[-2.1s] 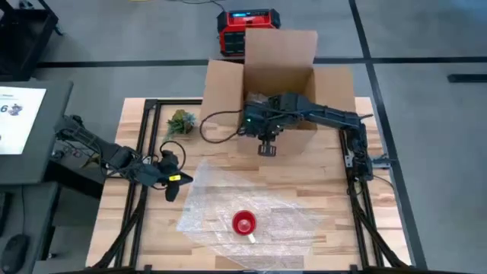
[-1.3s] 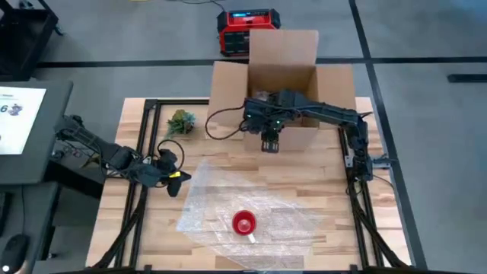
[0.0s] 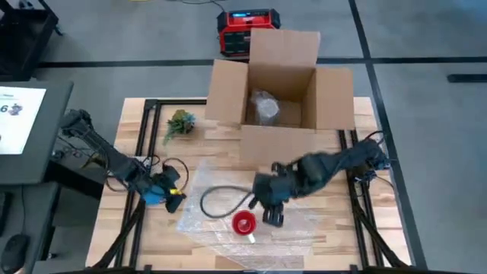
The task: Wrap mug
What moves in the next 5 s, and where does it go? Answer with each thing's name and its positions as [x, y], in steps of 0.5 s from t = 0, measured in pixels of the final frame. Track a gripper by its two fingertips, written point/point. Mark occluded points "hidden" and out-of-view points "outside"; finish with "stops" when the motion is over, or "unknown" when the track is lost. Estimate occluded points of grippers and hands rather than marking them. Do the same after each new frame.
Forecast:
red mug with white handle: [244, 224] [244, 224] [236, 219] [235, 216] [235, 215] [236, 217] [246, 209] [251, 214] [263, 218] [273, 220] [264, 221]
left gripper: [184, 198]/[186, 195] [188, 221]/[192, 207] [183, 209]/[185, 202] [178, 204]/[180, 199] [178, 205]/[181, 202] [183, 212]/[185, 208] [196, 215]/[198, 211] [202, 200]/[207, 192] [199, 202]/[204, 192] [195, 209]/[199, 201] [190, 220]/[194, 214]
right gripper: [250, 209]/[248, 204] [243, 225]/[241, 216] [234, 218]/[235, 211] [230, 209]/[228, 203] [228, 205]/[224, 201] [228, 207]/[222, 202] [240, 200]/[236, 195] [247, 206]/[243, 201] [258, 213]/[255, 207] [267, 217]/[263, 211] [259, 217]/[256, 211]

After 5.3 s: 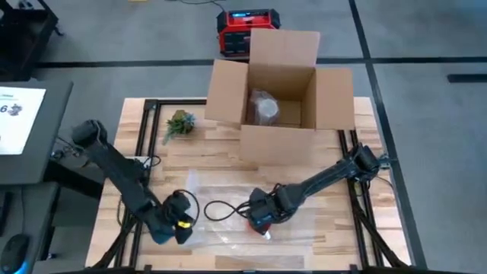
red mug with white handle: [259, 221] [259, 215] [260, 217] [260, 215] [251, 212] [228, 205] [218, 210] [218, 210] [218, 210] [219, 207] [226, 202]
bubble wrap sheet: [247, 218] [252, 212] [255, 213] [255, 213] [253, 211] [247, 207] [248, 207] [244, 207] [243, 206] [241, 205] [237, 202]
left gripper: [188, 226]/[190, 221] [206, 212]/[208, 208] [199, 193]/[201, 189] [206, 207]/[209, 197] [206, 212]/[211, 198] [196, 202]/[203, 190] [202, 207]/[209, 193] [187, 196]/[193, 183] [198, 209]/[203, 196] [209, 213]/[213, 202] [221, 208]/[224, 199]
right gripper: [255, 218]/[252, 212] [256, 213]/[253, 207] [256, 214]/[253, 208] [258, 215]/[254, 201] [263, 219]/[258, 200] [274, 226]/[269, 209] [243, 212]/[244, 193] [240, 218]/[236, 203] [250, 230]/[249, 214] [262, 237]/[265, 221] [275, 238]/[275, 222]

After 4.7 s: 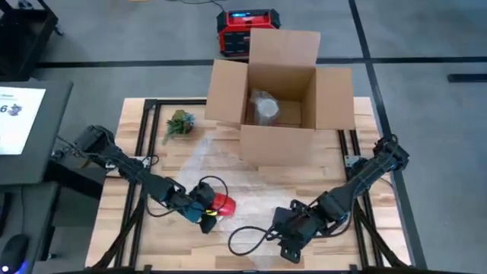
red mug with white handle: [221, 205] [229, 199] [242, 206] [245, 208] [247, 213] [247, 218] [241, 214] stops
left gripper: [213, 212]/[217, 202] [226, 205]/[229, 196] [240, 212]/[243, 205] [244, 214]/[247, 207] [244, 218]/[248, 210] [243, 220]/[248, 212] [236, 215]/[243, 205] [233, 213]/[240, 203] stops
right gripper: [268, 239]/[271, 222] [280, 237]/[277, 221] [286, 240]/[283, 223] [288, 241]/[285, 224] [288, 242]/[285, 225] [289, 244]/[286, 227] [286, 245]/[284, 229] [282, 243]/[280, 226] stops

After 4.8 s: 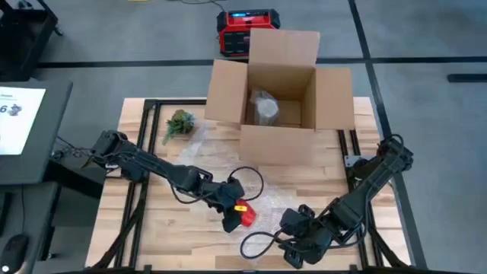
red mug with white handle: [242, 213] [242, 213] [242, 213] [242, 213] [242, 213] [242, 213] [242, 213] [241, 213] [243, 216] [243, 204] [230, 196]
bubble wrap sheet: [234, 198] [234, 198] [234, 198] [234, 198] [234, 198] [234, 198] [234, 198] [233, 198] [224, 200] [219, 199] [218, 199]
left gripper: [237, 212]/[243, 203] [232, 210]/[242, 198] [234, 216]/[244, 202] [237, 218]/[247, 203] [237, 218]/[247, 203] [237, 218]/[247, 203] [237, 215]/[243, 205] [232, 211]/[237, 204] [235, 216]/[239, 209] [238, 210]/[242, 202] [229, 205]/[233, 197]

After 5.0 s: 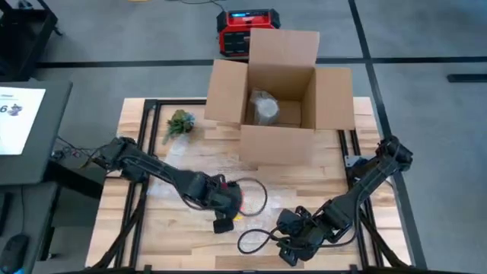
red mug with white handle: [230, 196] [232, 200] [233, 203] [235, 205] [238, 205] [237, 211] [237, 211] [238, 205] [230, 201] stops
left gripper: [229, 205]/[233, 197] [231, 209]/[235, 201] [233, 212]/[236, 204] [235, 212]/[238, 205] [237, 213]/[241, 205] [234, 219]/[239, 213] [234, 220]/[239, 214] [236, 215]/[241, 209] [229, 211]/[234, 205] stops

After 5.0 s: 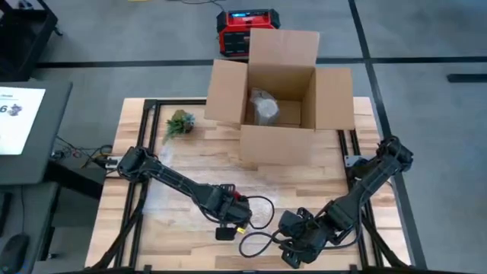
red mug with white handle: [232, 202] [231, 201] [230, 200] [228, 200] [227, 200] [237, 202] [247, 205] [257, 207] stops
bubble wrap sheet: [214, 199] [213, 198] [213, 198] [213, 198] [213, 199] [224, 200] [236, 201] [247, 202] stops
left gripper: [231, 212]/[237, 206] [230, 211]/[236, 205] [229, 211]/[235, 204] [227, 212]/[232, 203] [225, 214]/[230, 202] [215, 210]/[219, 198] [204, 206]/[208, 194] [194, 202]/[198, 190] [196, 203]/[201, 190] [199, 203]/[204, 191] [199, 204]/[205, 191]
right gripper: [279, 245]/[277, 228] [279, 245]/[277, 228] [278, 242]/[276, 225] [272, 226]/[271, 210] [266, 210]/[266, 196] [277, 222]/[277, 207] [288, 233]/[289, 218] [299, 245]/[301, 229] [290, 241]/[290, 224] [281, 236]/[279, 220] [276, 234]/[274, 218]

